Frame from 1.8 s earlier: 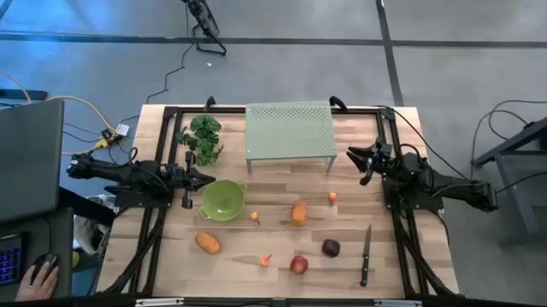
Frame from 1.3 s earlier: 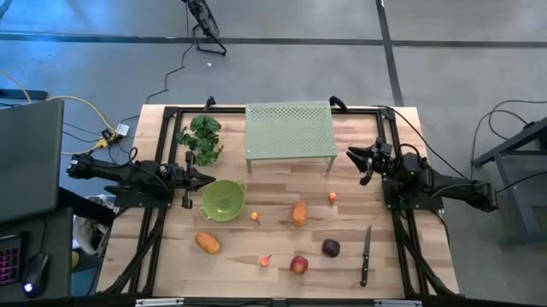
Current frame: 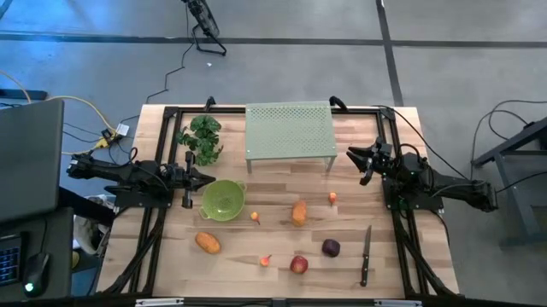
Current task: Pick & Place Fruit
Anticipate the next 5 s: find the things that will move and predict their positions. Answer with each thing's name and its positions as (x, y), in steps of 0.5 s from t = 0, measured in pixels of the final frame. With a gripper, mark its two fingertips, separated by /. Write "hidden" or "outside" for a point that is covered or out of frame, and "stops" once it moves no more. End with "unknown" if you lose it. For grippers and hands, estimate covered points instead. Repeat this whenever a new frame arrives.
robot's left gripper: (216, 181)/(216, 181) (216, 181)/(216, 181) (216, 181)/(216, 181) (216, 181)/(216, 181) (216, 181)/(216, 181) (216, 182)/(216, 182) (216, 171)/(216, 182) (212, 159)/(213, 172) (211, 159)/(215, 171) (208, 158)/(215, 171) (204, 173)/(213, 183)

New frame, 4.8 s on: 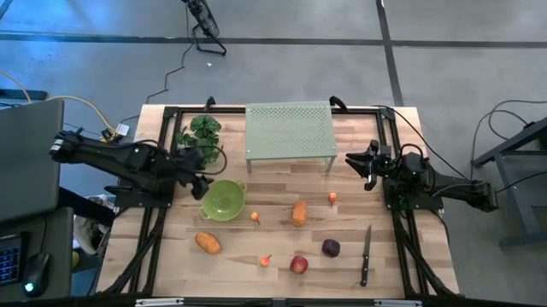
robot's left gripper: (206, 168)/(214, 179) (204, 176)/(214, 186) (205, 180)/(215, 189) (208, 178)/(218, 187) (209, 179)/(218, 189) (207, 180)/(215, 190) (210, 185)/(212, 188) (211, 189)/(211, 189) (210, 190)/(211, 190) (211, 192)/(211, 192) (218, 189)/(218, 189)

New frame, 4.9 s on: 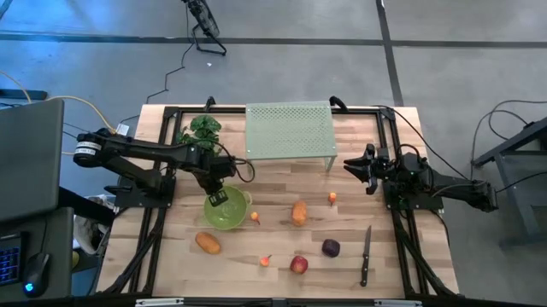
green colander: (227, 208) (232, 203) (240, 189) (244, 152) (245, 130) (255, 121) (265, 123) (267, 125) stops
robot's left gripper: (217, 189)/(217, 189) (223, 184)/(223, 184) (233, 169)/(233, 169) (234, 133)/(234, 133) (229, 113)/(229, 113) (240, 109)/(240, 109) (249, 112)/(249, 112) (255, 121)/(255, 121) (252, 121)/(253, 121) stops

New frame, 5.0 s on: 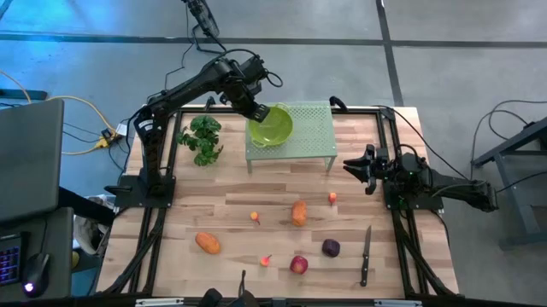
robot's left gripper: (251, 118)/(253, 119) (248, 114)/(251, 116) (245, 108)/(247, 110) (231, 111)/(234, 114) (236, 134)/(237, 138) (236, 158)/(237, 162) (236, 183)/(236, 187) (237, 190)/(238, 194) stops
robot's right gripper: (343, 166)/(343, 162) (343, 166)/(343, 163) (344, 167)/(344, 163) (346, 171)/(345, 167) (343, 176)/(342, 173) (341, 179)/(340, 175) (331, 183)/(331, 179) (332, 188)/(333, 184) (340, 201)/(341, 197) (339, 204)/(340, 201) (336, 206)/(341, 200)

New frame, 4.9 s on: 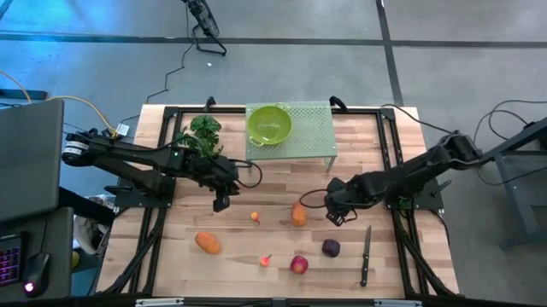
orange-red cherry: hidden hidden hidden hidden hidden hidden (296, 188) (287, 161) (289, 133) (293, 115) (286, 114)
robot's right gripper: (337, 206)/(341, 202) (329, 203)/(339, 194) (327, 198)/(337, 191) (330, 198)/(335, 195) (330, 197)/(334, 194) (316, 195)/(320, 192) (293, 192)/(295, 187) (282, 165)/(283, 160) (284, 134)/(286, 128) (289, 116)/(292, 111) (282, 115)/(285, 111)

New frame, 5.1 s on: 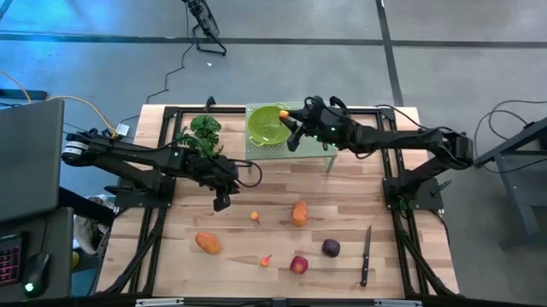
orange-red cherry: (284, 114) (283, 120) (282, 124) (269, 126) (273, 135) stops
robot's left gripper: (238, 188)/(239, 191) (238, 188)/(239, 192) (238, 188)/(239, 192) (238, 188)/(239, 192) (238, 187)/(239, 191) (238, 182)/(239, 192) (244, 178)/(244, 194) (249, 189)/(245, 205) (254, 203)/(248, 217) (258, 209)/(251, 223) (259, 211)/(252, 225)
robot's right gripper: (279, 117)/(283, 112) (279, 124)/(282, 119) (279, 127)/(282, 122) (279, 128)/(283, 122) (282, 126)/(287, 117) (311, 129)/(315, 121) (323, 152)/(326, 144) (321, 178)/(323, 170) (326, 187)/(327, 178) stops

